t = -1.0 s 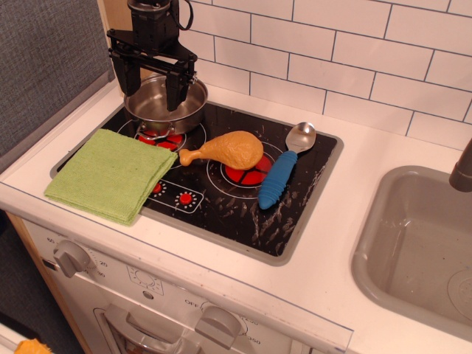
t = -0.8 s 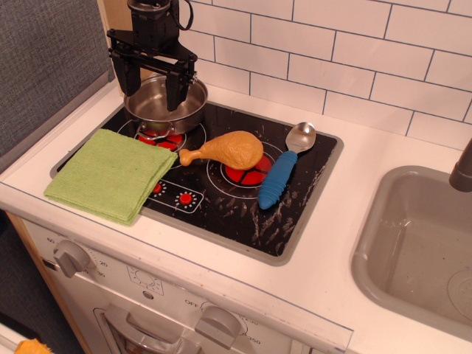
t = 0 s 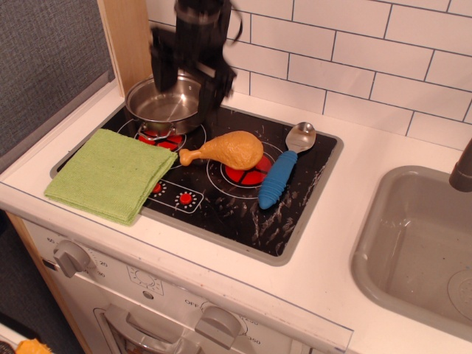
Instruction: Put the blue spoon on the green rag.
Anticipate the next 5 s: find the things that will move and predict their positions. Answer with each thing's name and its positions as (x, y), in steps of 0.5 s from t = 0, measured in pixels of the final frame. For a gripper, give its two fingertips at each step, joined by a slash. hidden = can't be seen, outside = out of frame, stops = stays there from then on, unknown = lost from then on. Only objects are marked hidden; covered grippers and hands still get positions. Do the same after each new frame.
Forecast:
blue-handled spoon: (285, 164) (285, 164) (285, 164) (285, 164) (285, 164) (285, 163) (332, 142) (232, 124) (108, 133) (84, 158) (81, 168)
black robot gripper: (163, 91)/(206, 113) (229, 101)/(279, 123) (249, 143)/(301, 170) (248, 174)/(300, 197) (246, 195)/(294, 213) (254, 191)/(286, 203) (297, 159)/(325, 172) (196, 148)/(221, 160) (71, 157)/(92, 172) (44, 182)/(66, 195) (42, 193)/(63, 205)

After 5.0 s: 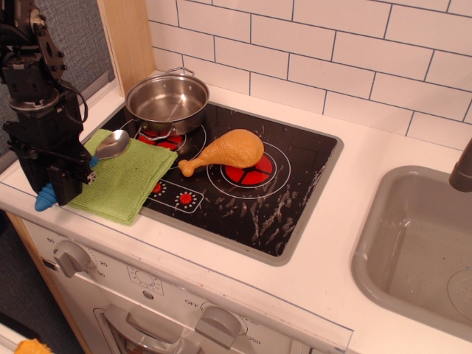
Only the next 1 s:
black robot gripper: (42, 193)/(63, 205) (40, 177)/(83, 195) (58, 145)/(101, 169)

